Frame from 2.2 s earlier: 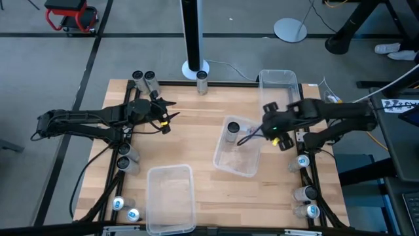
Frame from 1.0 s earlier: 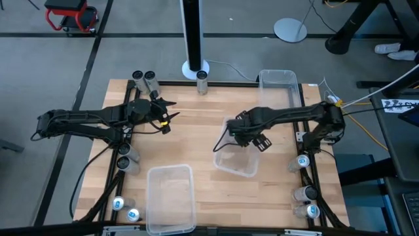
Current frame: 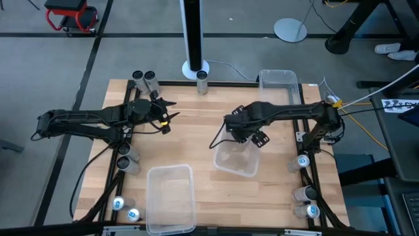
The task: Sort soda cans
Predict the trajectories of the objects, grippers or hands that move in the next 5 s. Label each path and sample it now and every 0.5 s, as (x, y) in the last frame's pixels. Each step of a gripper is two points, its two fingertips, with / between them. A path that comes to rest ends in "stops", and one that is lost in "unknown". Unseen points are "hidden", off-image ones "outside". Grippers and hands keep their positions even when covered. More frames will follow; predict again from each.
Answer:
silver can with dark top: (304, 193) (304, 193) (304, 193) (304, 193) hidden hidden hidden hidden hidden hidden (271, 185)
robot's right gripper: (253, 135)/(242, 123) (254, 147)/(243, 133) (262, 169)/(251, 153) (272, 187)/(264, 169) (300, 208)/(296, 188) (310, 210)/(306, 190) (307, 207)/(303, 188) (309, 203)/(305, 185) (311, 201)/(307, 184) (309, 200)/(306, 187) (285, 190)/(281, 178)

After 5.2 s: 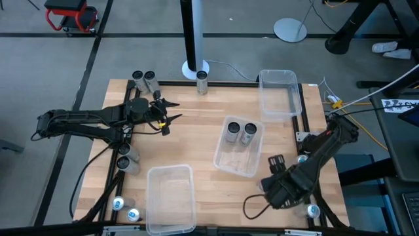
clear plastic bin: (239, 146) (230, 146) (228, 146) (227, 146) (227, 146) stops
silver can with dark top: (248, 134) (243, 140) hidden hidden hidden hidden hidden hidden (241, 143) stops
silver can with dark top: (271, 185) (251, 174) (239, 160) (228, 145) hidden hidden hidden (217, 139) stops
robot's left gripper: (180, 105)/(182, 114) (180, 105)/(182, 114) (180, 105)/(182, 114) (180, 105)/(182, 114) (180, 105)/(182, 114) (180, 105)/(182, 114) (180, 105)/(182, 114) (178, 104)/(179, 114) (170, 102)/(171, 110) stops
robot's right gripper: (279, 187)/(275, 175) (264, 176)/(259, 163) (254, 160)/(250, 149) (239, 139)/(233, 129) (233, 141)/(224, 134) (230, 140)/(220, 134) (231, 140)/(218, 133) (240, 138)/(226, 129) (250, 133)/(244, 123) (248, 135)/(248, 131) (248, 126)/(248, 123)

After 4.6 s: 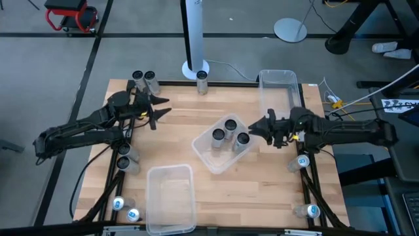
robot's left gripper: (170, 101)/(172, 109) (169, 101)/(172, 109) (170, 101)/(172, 109) (170, 101)/(172, 109) (168, 96)/(171, 104) (169, 89)/(172, 96) (170, 81)/(174, 89) (169, 84)/(173, 92) (166, 80)/(170, 87) (159, 62)/(167, 70) (151, 62)/(161, 68)
robot's right gripper: (248, 131)/(248, 127) (248, 126)/(248, 123) (248, 127)/(248, 123) (249, 130)/(248, 126) (247, 125)/(247, 121) (247, 125)/(247, 121) (245, 116)/(247, 111) (234, 95)/(233, 85) (229, 84)/(226, 74) (228, 86)/(224, 77) (231, 91)/(225, 83)

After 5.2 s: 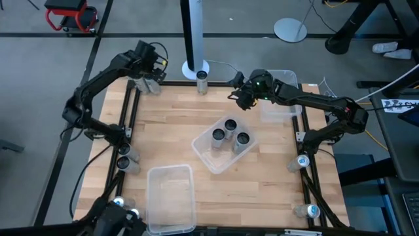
robot's left gripper: (149, 67)/(158, 73) (148, 71)/(157, 76) (147, 74)/(155, 80) (149, 75)/(157, 81) (147, 73)/(156, 80) (147, 69)/(155, 75) (145, 69)/(154, 75) (146, 71)/(158, 79) (145, 67)/(158, 76) (148, 74)/(160, 83) (150, 75)/(159, 82)

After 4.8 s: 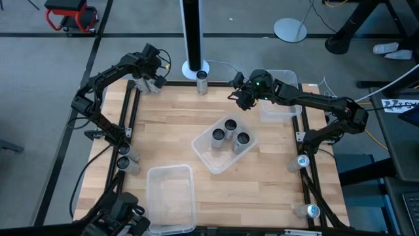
silver can with dark top: (152, 83) (152, 83) (158, 83) (185, 97) (211, 115) (220, 137) (220, 128) (219, 135) (221, 142) (223, 146) (223, 148)
robot's left gripper: (149, 74)/(160, 83) (151, 76)/(159, 82) (158, 73)/(165, 81) (184, 80)/(188, 90) (206, 103)/(207, 117) (220, 127)/(219, 141) (213, 119)/(215, 132) (217, 126)/(217, 139) (220, 132)/(220, 145) (223, 139)/(222, 151) (226, 142)/(224, 153)
robot's right gripper: (231, 93)/(226, 84) (232, 93)/(226, 85) (236, 92)/(231, 84) (239, 94)/(233, 85) (242, 92)/(236, 83) (250, 92)/(246, 81) stops

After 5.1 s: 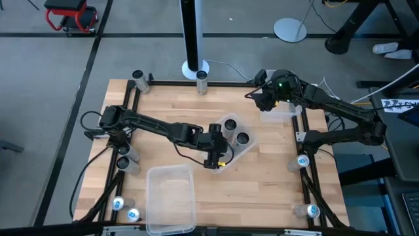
clear plastic bin: (224, 144) (224, 144) (224, 144) (224, 144) (224, 144) (224, 144) (223, 140) (221, 130) (220, 121) (222, 113) (224, 105)
silver can with dark top: (229, 129) (229, 129) (229, 129) (229, 129) (229, 129) (229, 129) (227, 125) (220, 116) (215, 107) (216, 99) (216, 91)
silver can with dark top: (241, 143) (241, 143) (241, 143) (241, 143) (241, 143) (241, 143) (239, 137) (233, 122) (228, 108) (228, 100) (228, 91)
silver can with dark top: hidden hidden hidden hidden (213, 142) (213, 142) (213, 139) (212, 131) (212, 123) (214, 115) (215, 107)
silver can with dark top: (223, 148) (223, 149) (223, 150) (223, 150) (223, 150) (223, 150) (223, 146) (223, 134) (224, 123) (226, 115) (227, 106)
robot's left gripper: (226, 141)/(224, 153) (229, 140)/(228, 154) (231, 137)/(229, 151) (218, 136)/(216, 151) (209, 153)/(205, 167) (211, 155)/(206, 168) (213, 158)/(211, 165) (217, 153)/(217, 155) (225, 139)/(225, 140) (230, 125)/(230, 127) (233, 120)/(233, 122)
robot's right gripper: (250, 95)/(246, 83) (250, 95)/(246, 83) (250, 95)/(246, 83) (249, 96)/(245, 85) (244, 114)/(238, 104) (246, 126)/(239, 118) stops

